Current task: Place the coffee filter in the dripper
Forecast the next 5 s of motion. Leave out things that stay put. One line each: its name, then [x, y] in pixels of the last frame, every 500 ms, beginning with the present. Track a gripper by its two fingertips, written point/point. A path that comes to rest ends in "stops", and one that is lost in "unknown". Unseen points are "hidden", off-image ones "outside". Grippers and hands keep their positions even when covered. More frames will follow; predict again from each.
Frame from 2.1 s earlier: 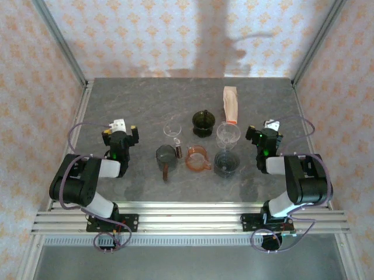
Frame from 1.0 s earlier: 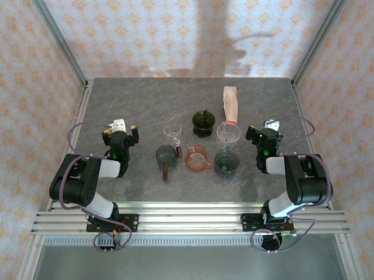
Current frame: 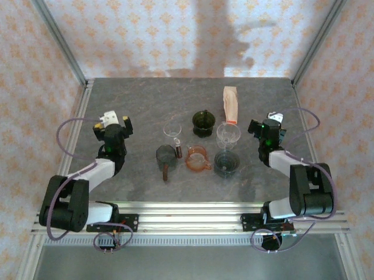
smoky grey dripper: [226, 163] [226, 163] [226, 163] [226, 163] [226, 163] [226, 163] [226, 163] [226, 163] [226, 158] [218, 154] [193, 158]
grey glass server with wooden handle: [167, 159] [167, 159] [167, 159] [168, 160] [173, 164] [178, 169] stops
robot's left gripper: [101, 124]/[122, 118] [90, 131]/[105, 114] [102, 128]/[115, 112] [143, 139]/[156, 134] [160, 152]/[171, 152] [169, 162]/[177, 163] [157, 154]/[175, 154] [147, 159]/[167, 157] [146, 159]/[166, 157] [141, 160]/[161, 157] [129, 160]/[149, 156]
robot's right gripper: [257, 122]/[276, 128] [266, 112]/[283, 124] [264, 119]/[277, 135] [227, 122]/[244, 128] [218, 133]/[236, 136] [218, 136]/[235, 139] [230, 150]/[244, 154] [234, 163]/[240, 165] [236, 162]/[237, 162] [235, 146]/[236, 146] [205, 151]/[206, 151]

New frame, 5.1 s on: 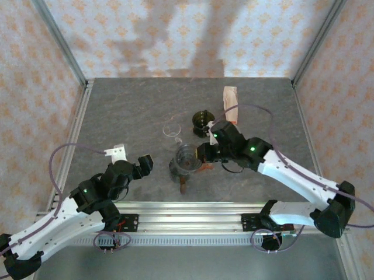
smoky grey dripper: [188, 159] [183, 160] [178, 161] stops
robot's right gripper: [198, 153]/[199, 153] [189, 156]/[189, 155] [188, 157]/[189, 157] [183, 157]/[192, 156] [190, 144]/[202, 143] [223, 114]/[231, 117] [226, 100]/[231, 102] [223, 94]/[228, 95] [223, 93]/[228, 94] [225, 94]/[226, 94] [226, 95]/[226, 95]

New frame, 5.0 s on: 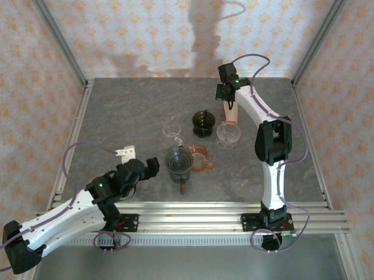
robot's right gripper: [226, 95]/[226, 95] [226, 87]/[232, 87] [224, 93]/[230, 93] [223, 89]/[229, 90] [223, 91]/[229, 91] [226, 92]/[228, 92] [227, 92]/[227, 92] [227, 92]/[227, 92] [229, 88]/[229, 88] [233, 84]/[233, 84] [229, 94]/[229, 94]

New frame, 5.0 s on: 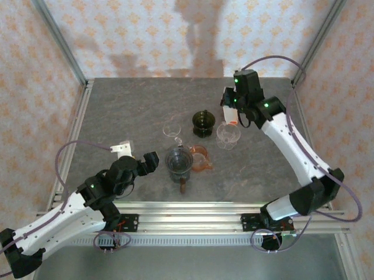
paper coffee filter: [230, 107] [211, 136] [197, 161] [190, 158] [187, 157] [182, 157] [177, 158] stops
robot's right gripper: [228, 94]/[228, 94] [215, 125]/[215, 125] [196, 145]/[196, 145] [186, 141]/[186, 141] [180, 140]/[180, 140] [173, 140]/[175, 140] [165, 138]/[174, 138] [176, 134]/[185, 132] [180, 151]/[188, 146] [178, 153]/[183, 150] [181, 150]/[181, 150]

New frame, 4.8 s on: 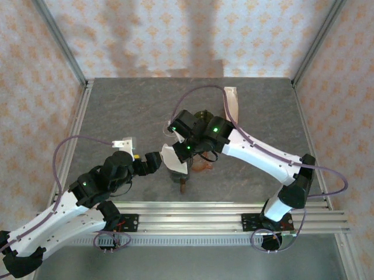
robot's left gripper: [139, 156]/[159, 154] [142, 155]/[160, 153] [145, 155]/[164, 152] [152, 156]/[167, 154] [156, 156]/[165, 155] [161, 154]/[164, 154] [165, 150]/[165, 150] [166, 151]/[166, 151] [166, 151]/[167, 151] [159, 150]/[171, 150] [153, 153]/[168, 152]
robot's right gripper: [180, 152]/[180, 152] [185, 146]/[185, 146] [184, 147]/[184, 147] [181, 151]/[181, 151] [182, 151]/[182, 151] [182, 151]/[182, 151] [185, 152]/[185, 152] [184, 154]/[191, 153] [186, 154]/[195, 152] [191, 141]/[198, 138] [188, 147]/[197, 144]

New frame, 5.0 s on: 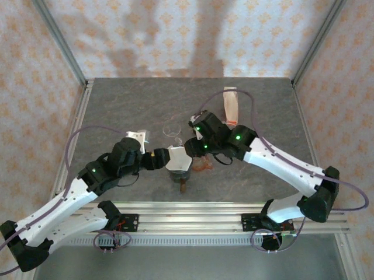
robot's left gripper: [153, 153]/[169, 153] [157, 160]/[168, 159] stops
robot's right gripper: [188, 148]/[197, 145] [189, 151]/[193, 149] [191, 154]/[193, 153] [189, 155]/[195, 152] [189, 156]/[193, 154] [190, 156]/[194, 154] [184, 162]/[195, 156] [182, 166]/[193, 160] [183, 160]/[198, 153] [179, 161]/[196, 153] [179, 163]/[196, 155]

